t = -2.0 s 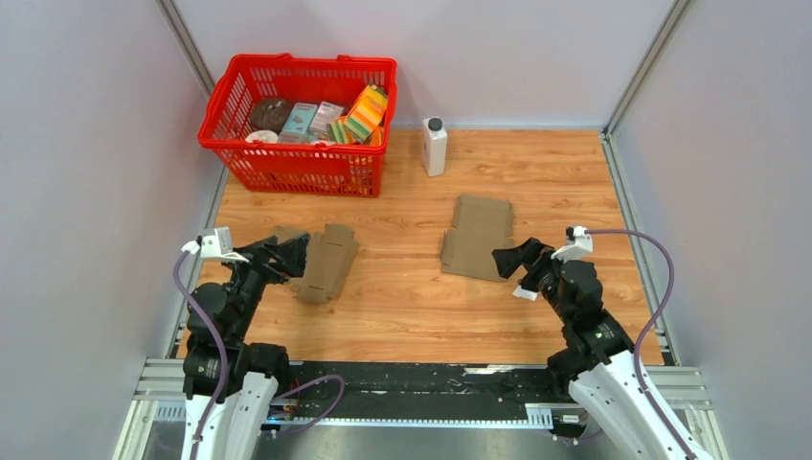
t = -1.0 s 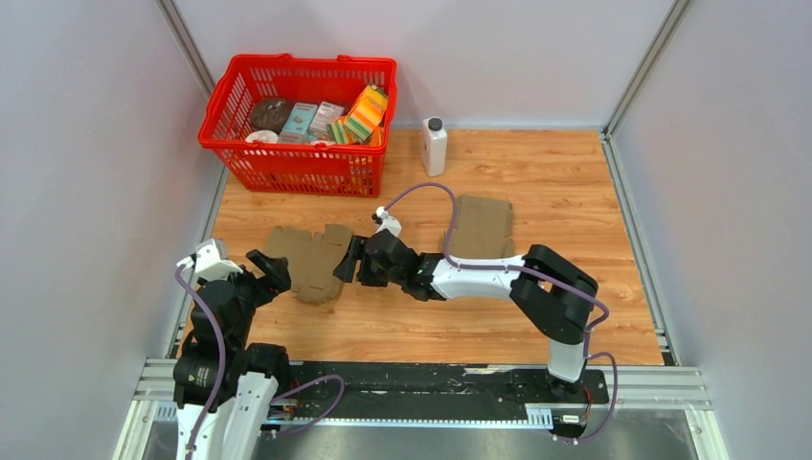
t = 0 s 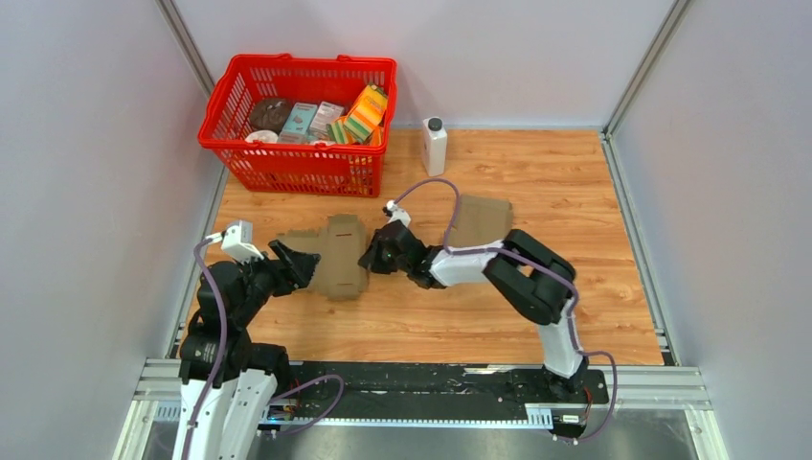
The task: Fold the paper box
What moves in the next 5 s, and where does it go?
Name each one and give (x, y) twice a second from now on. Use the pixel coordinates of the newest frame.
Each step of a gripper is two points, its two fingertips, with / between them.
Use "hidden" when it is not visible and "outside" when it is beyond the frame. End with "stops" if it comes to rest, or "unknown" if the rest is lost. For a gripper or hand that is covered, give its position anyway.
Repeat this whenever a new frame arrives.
brown cardboard box blank: (327, 257) (383, 277) (404, 301) (405, 295) (404, 288) (398, 282) stops
robot's left gripper: (296, 260)/(318, 254) (333, 241)/(353, 238) (360, 229)/(378, 238) (378, 244)/(384, 249) (386, 250)/(386, 250) (377, 238)/(381, 242) (389, 223)/(389, 223) (404, 229)/(404, 229) (379, 244)/(382, 246) (354, 254)/(354, 254) (363, 259)/(363, 259)
robot's right gripper: (362, 259)/(362, 259) (416, 261)/(416, 261) (426, 270)/(426, 270) (424, 262)/(424, 262) (409, 257)/(409, 251) (405, 251)/(405, 251) stops

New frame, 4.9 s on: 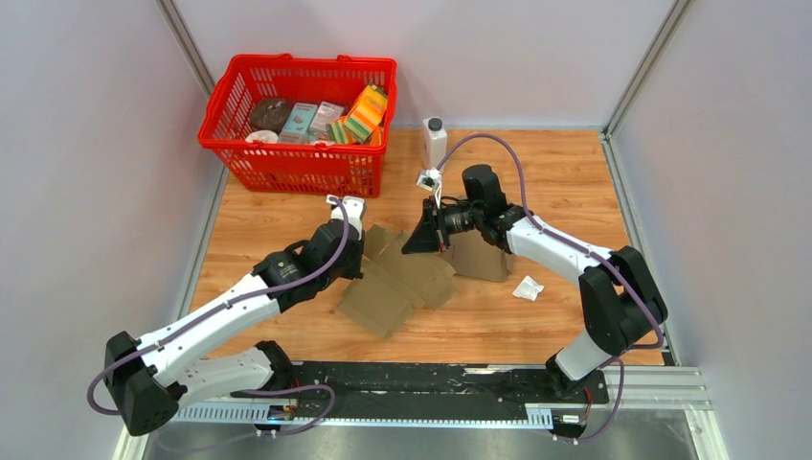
brown cardboard box blank: (395, 282) (400, 288) (407, 294) (406, 296) (405, 295) (401, 292) (399, 293) (401, 289) (403, 285) (404, 284) (401, 278)
robot's left gripper: (361, 256)/(361, 256) (376, 272)/(376, 272) (383, 236)/(393, 239) (390, 242)/(396, 244) (390, 245)/(393, 247) (383, 247)/(383, 247) (373, 252)/(373, 252) (372, 248)/(372, 248) (373, 246)/(373, 246) (373, 246)/(373, 246) (343, 253)/(356, 255)
robot's right gripper: (402, 249)/(402, 249) (402, 249)/(402, 249) (398, 258)/(398, 258) (399, 259)/(399, 259) (399, 259)/(399, 259) (401, 242)/(411, 236) (413, 231)/(432, 246) (409, 236)/(414, 253) (407, 238)/(411, 251) (405, 240)/(406, 242) (398, 243)/(398, 243)

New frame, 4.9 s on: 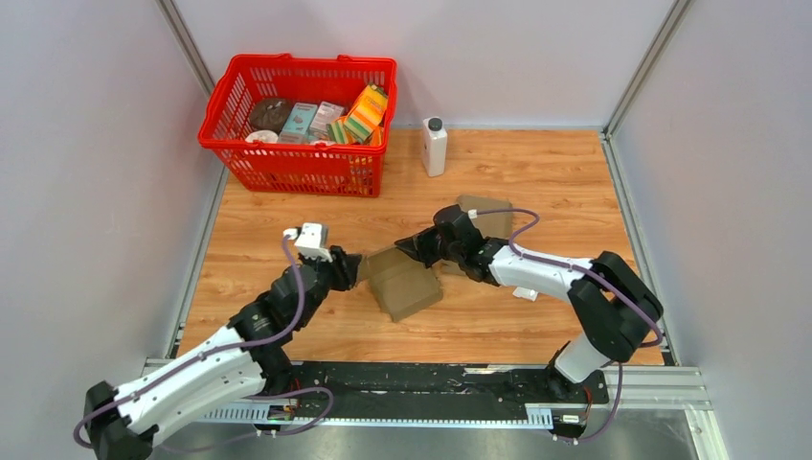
brown cardboard box blank: (401, 280) (400, 268) (401, 268) (405, 267) (410, 266) (411, 265) (410, 264) (409, 264) (407, 265) (402, 272) (397, 281)
robot's left gripper: (347, 252)/(360, 254) (336, 284)/(345, 283) (351, 277)/(357, 278) (363, 267)/(371, 269) (371, 263)/(376, 264) (372, 257)/(377, 257) (372, 253)/(378, 253) (371, 250)/(371, 250) (372, 251)/(372, 251) (373, 253)/(373, 253) (367, 261)/(367, 261)
robot's right gripper: (398, 242)/(398, 242) (390, 236)/(390, 236) (391, 239)/(391, 239) (392, 237)/(392, 237) (396, 239)/(396, 239) (400, 238)/(400, 238) (401, 239)/(401, 239) (402, 239)/(402, 239) (401, 241)/(401, 241) (400, 250)/(412, 258) (421, 248)/(436, 246)

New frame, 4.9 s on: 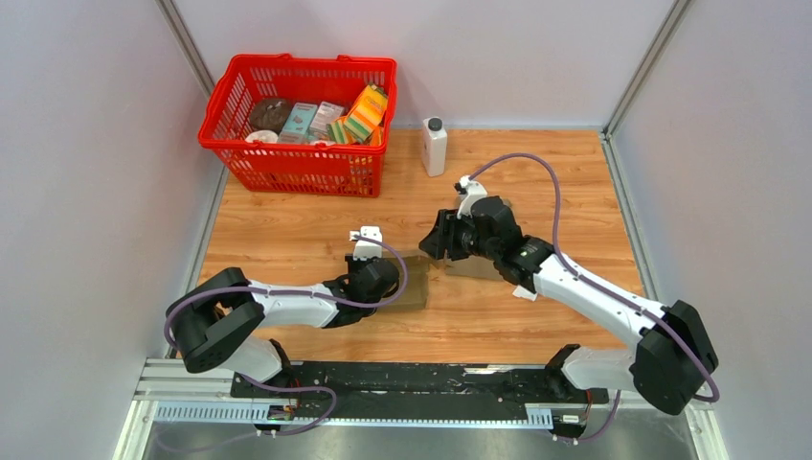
robot's right gripper: (421, 245)/(436, 242) (417, 254)/(431, 252) (413, 251)/(422, 252) (413, 246)/(424, 249) (415, 251)/(425, 254) (411, 252)/(411, 252) (427, 260)/(434, 262) (428, 269)/(428, 269) (431, 269)/(431, 269) (421, 270)/(421, 270) (418, 272)/(420, 272)

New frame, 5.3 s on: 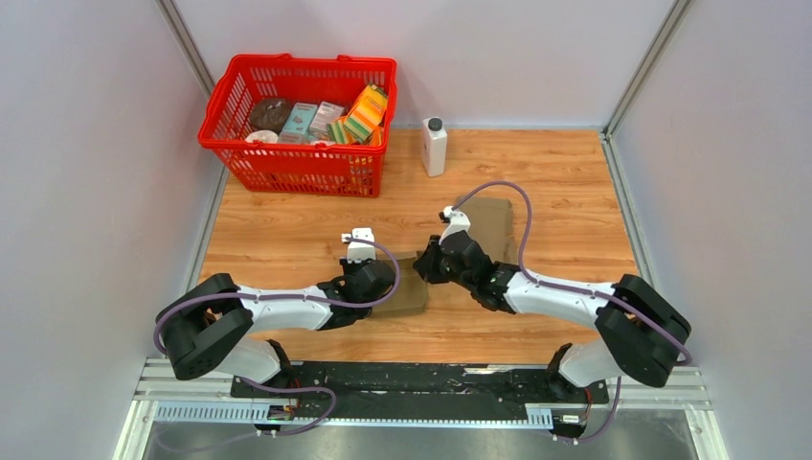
robot's right gripper: (415, 265)/(416, 265) (427, 277)/(434, 277) (428, 266)/(436, 264) (425, 269)/(425, 269) (414, 273)/(414, 273) (409, 272)/(415, 272) (418, 279)/(434, 278) (423, 279)/(425, 279) (419, 277)/(423, 276) (417, 279)/(425, 278) (420, 273)/(420, 273)

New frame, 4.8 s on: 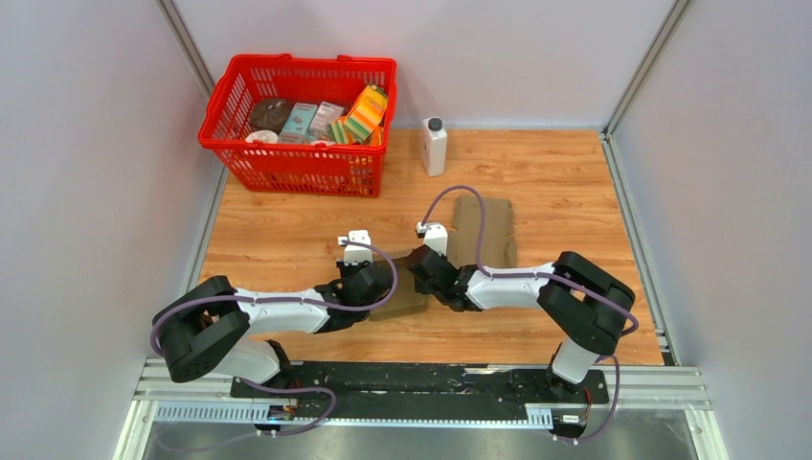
robot's right gripper: (418, 276)/(424, 275) (419, 276)/(424, 275) (424, 278)/(433, 278) (427, 270)/(427, 270) (431, 266)/(434, 266) (434, 251)/(438, 251) (416, 266)/(421, 265) (425, 274)/(437, 270) (417, 296)/(433, 291) (419, 297)/(428, 297) (427, 294)/(427, 294)

